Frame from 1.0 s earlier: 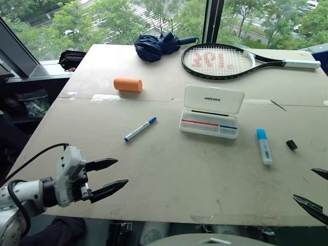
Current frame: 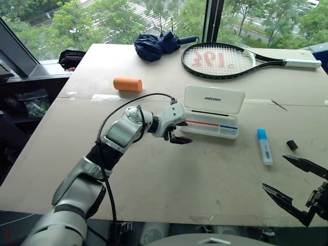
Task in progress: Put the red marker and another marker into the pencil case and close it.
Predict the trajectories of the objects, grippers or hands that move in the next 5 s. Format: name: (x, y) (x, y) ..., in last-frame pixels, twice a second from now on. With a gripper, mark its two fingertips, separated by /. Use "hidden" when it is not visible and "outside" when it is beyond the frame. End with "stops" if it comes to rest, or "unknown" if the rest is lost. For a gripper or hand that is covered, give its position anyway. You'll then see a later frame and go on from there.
white translucent pencil case: (211, 112) (208, 120) (204, 132) (203, 134) (203, 134) (203, 134) (203, 134) (199, 134) (203, 134) (204, 134) (201, 133)
white marker with dark blue cap: hidden hidden (140, 129) (140, 129) (140, 129) (151, 140) (195, 134) (194, 136) (197, 136) (199, 136) (196, 136)
light blue highlighter: (264, 147) (264, 147) (264, 147) (264, 147) (264, 147) (264, 147) (264, 147) (261, 145) (264, 146) (256, 147) (210, 149)
left gripper: (188, 124)/(193, 140) (189, 138)/(191, 148) (187, 150)/(188, 160) (153, 136)/(159, 146) (137, 126)/(142, 133) (147, 138)/(150, 143) (190, 131)/(192, 137) (185, 131)/(187, 144) (173, 145)/(174, 163) (164, 158)/(165, 180) (143, 166)/(145, 188)
right gripper: (282, 156)/(262, 184) (282, 162)/(262, 190) (281, 167)/(260, 196) (275, 166)/(255, 195) (272, 167)/(254, 196) (273, 169)/(254, 197) (274, 171)/(255, 198) (280, 157)/(258, 177) (275, 147)/(257, 159) (258, 147)/(252, 152) (211, 144)/(208, 153)

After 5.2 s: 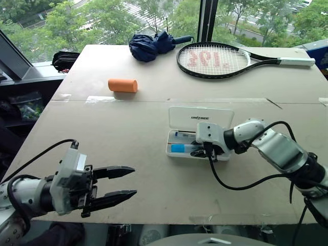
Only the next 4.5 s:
white translucent pencil case: (200, 133) (203, 133) (202, 133) (200, 133) (200, 133) (200, 133) (199, 133) (197, 137) (198, 143) (199, 145)
small black eraser: hidden hidden hidden (286, 144) (257, 149) (221, 155) (218, 154) (218, 154) (219, 154) hidden
left gripper: (135, 170)/(137, 191) (142, 165)/(145, 187) (167, 161)/(169, 188) (182, 166)/(184, 199) (167, 171)/(169, 200) (149, 167)/(149, 188) (146, 174)/(147, 197) (149, 169)/(151, 191) (153, 164)/(156, 185) (156, 156)/(161, 176)
right gripper: (192, 143)/(190, 154) (198, 137)/(196, 157) (249, 138)/(242, 152) (283, 140)/(276, 146) (254, 146)/(253, 152) (218, 149)/(218, 160) (220, 125)/(218, 140) (219, 97)/(218, 100) (211, 130)/(211, 133) (211, 144)/(210, 148)

